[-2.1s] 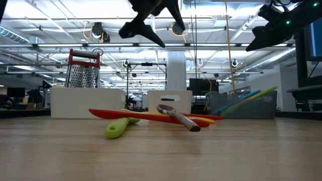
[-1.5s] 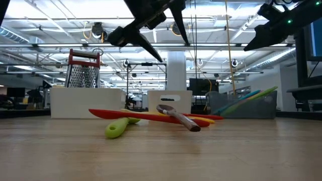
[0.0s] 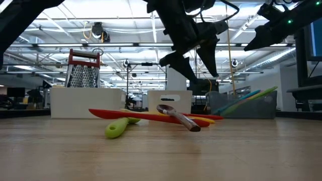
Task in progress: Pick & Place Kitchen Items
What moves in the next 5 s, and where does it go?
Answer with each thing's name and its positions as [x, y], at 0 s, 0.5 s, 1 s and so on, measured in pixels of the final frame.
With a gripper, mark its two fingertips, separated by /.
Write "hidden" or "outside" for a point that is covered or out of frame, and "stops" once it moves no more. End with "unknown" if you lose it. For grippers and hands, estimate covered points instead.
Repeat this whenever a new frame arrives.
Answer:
small red silicone spatula: [194, 116] [194, 116] [194, 116] [198, 114] [204, 111] [209, 106] [210, 91] [211, 75] [210, 44] [207, 44] [206, 44]
wooden spoon with taped handle: [178, 117] [178, 117] [178, 117] [173, 118] [166, 119] [159, 118] [155, 114] [150, 110] [155, 116] [158, 115] [160, 116]
robot's left gripper: [198, 82]/[215, 74] [195, 95]/[214, 90] [193, 106]/[211, 105] [189, 123]/[207, 125] [204, 119]/[207, 119] [212, 108]/[213, 108] [217, 87]/[218, 87] [215, 77]/[216, 77] [217, 47]/[218, 46] [213, 49]/[214, 48] [211, 50]/[212, 49]
robot's right gripper: [245, 51]/[248, 50] [245, 51]/[248, 50] [245, 51]/[248, 50] [245, 51]/[248, 50] [245, 51]/[248, 50] [245, 51]/[248, 50] [245, 51]/[248, 50] [245, 51]/[248, 50] [234, 35]/[233, 36] [233, 33]/[232, 33] [231, 57]/[229, 54]

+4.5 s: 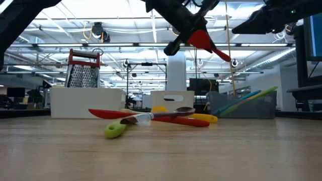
small red silicone spatula: [207, 44] [206, 44] [206, 44] [207, 42] [209, 38] [209, 40] [211, 48] [215, 59] [223, 65] [231, 67] [230, 77]
robot's left gripper: [213, 49]/[214, 48] [211, 50]/[212, 49] [211, 49]/[212, 48] [215, 45]/[216, 44] [219, 42]/[220, 41] [215, 47]/[216, 45] [215, 48]/[219, 42] [202, 59]/[205, 56] [198, 61]/[202, 58] [200, 60]/[204, 56] [202, 59]/[205, 55]
robot's right gripper: [233, 33]/[232, 33] [231, 57]/[229, 54] [225, 61]/[222, 56] [221, 65]/[218, 59] [220, 72]/[218, 69] [219, 70]/[219, 70] [224, 75]/[224, 75] [230, 70]/[230, 70] [248, 57]/[248, 57] [256, 57]/[256, 57] [250, 66]/[250, 66]

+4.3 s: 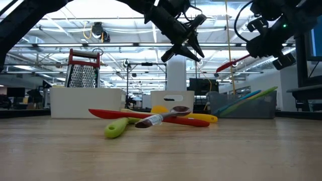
small red silicone spatula: [232, 63] [230, 73] [229, 83] [229, 93] [232, 95] [236, 99] [238, 103] stops
robot's left gripper: [200, 60]/[204, 57] [201, 60]/[205, 56] [201, 60]/[204, 57] [202, 59]/[206, 55] [202, 59]/[206, 55] [199, 62]/[203, 59] [181, 72]/[185, 70] [170, 62]/[174, 60] [159, 42]/[162, 39] [153, 35]/[156, 31] [133, 25]/[133, 20]
robot's right gripper: [258, 54]/[258, 54] [254, 61]/[253, 61] [247, 72]/[246, 72] [243, 74]/[242, 74] [249, 72]/[245, 68] [253, 63]/[249, 58] [251, 59]/[249, 53] [245, 56]/[243, 51] [232, 62]/[230, 56] [224, 58]/[222, 54] [218, 44]/[217, 46]

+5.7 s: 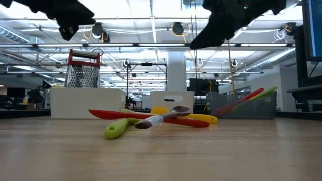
yellow silicone spatula: [183, 115] [183, 115] [183, 115] [183, 115] [183, 115] [183, 115] [178, 103] [178, 85] [191, 40] [214, 36] [225, 43]
wooden spoon with taped handle: [163, 117] [165, 117] [168, 118] [172, 119] [173, 119] stops
robot's left gripper: [97, 21]/[96, 15] [83, 26]/[81, 20] [81, 30]/[78, 24] [80, 28]/[77, 22] [80, 28]/[77, 22] [80, 28]/[77, 22] [80, 27]/[76, 21] [80, 27]/[76, 20] [80, 24]/[77, 18] [80, 27]/[77, 20] [80, 27]/[77, 21]
robot's right gripper: [191, 44]/[191, 47] [186, 65]/[187, 67] [189, 90]/[191, 91] [191, 106]/[195, 106] [191, 106]/[195, 105] [196, 126]/[200, 124] [196, 125]/[197, 124] [184, 89]/[185, 89] [198, 39]/[198, 40] [232, 41]/[232, 41] [245, 41]/[244, 40]

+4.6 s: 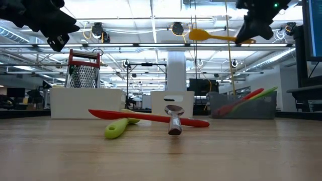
yellow silicone spatula: [219, 38] [227, 44] [234, 52] [233, 68] [230, 86] [228, 84] [226, 83] [228, 89] [230, 92] [230, 91] [232, 98]
robot's left gripper: [80, 27]/[77, 21] [80, 27]/[77, 21] [81, 29]/[78, 23] [82, 32]/[80, 27] [83, 32]/[80, 27] [83, 33]/[81, 28] [84, 36]/[83, 31] stops
robot's right gripper: [236, 42]/[236, 41] [246, 40]/[246, 39] [251, 41]/[250, 40] [256, 66]/[255, 65] [245, 75]/[243, 73] [244, 74]/[242, 72] [241, 72]/[239, 70] [241, 72]/[239, 70] [244, 71]/[240, 66] [246, 70]/[241, 65] [248, 63]/[244, 58]

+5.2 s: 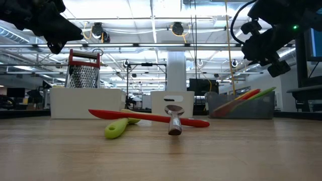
robot's left gripper: [84, 36]/[83, 31] [88, 25]/[86, 19] outside outside [137, 5]/outside [162, 15]/[165, 8] [164, 46]/[168, 40] [167, 68]/[172, 63] [164, 79]/[170, 75] [161, 88]/[166, 85] [157, 90]/[162, 88]
robot's right gripper: [248, 63]/[245, 58] [244, 64]/[245, 59] [240, 65]/[241, 67] [247, 46]/[246, 51] [255, 37]/[253, 43] [265, 32]/[263, 38] [271, 30]/[268, 37] [254, 43]/[251, 49] [250, 50]/[248, 55] stops

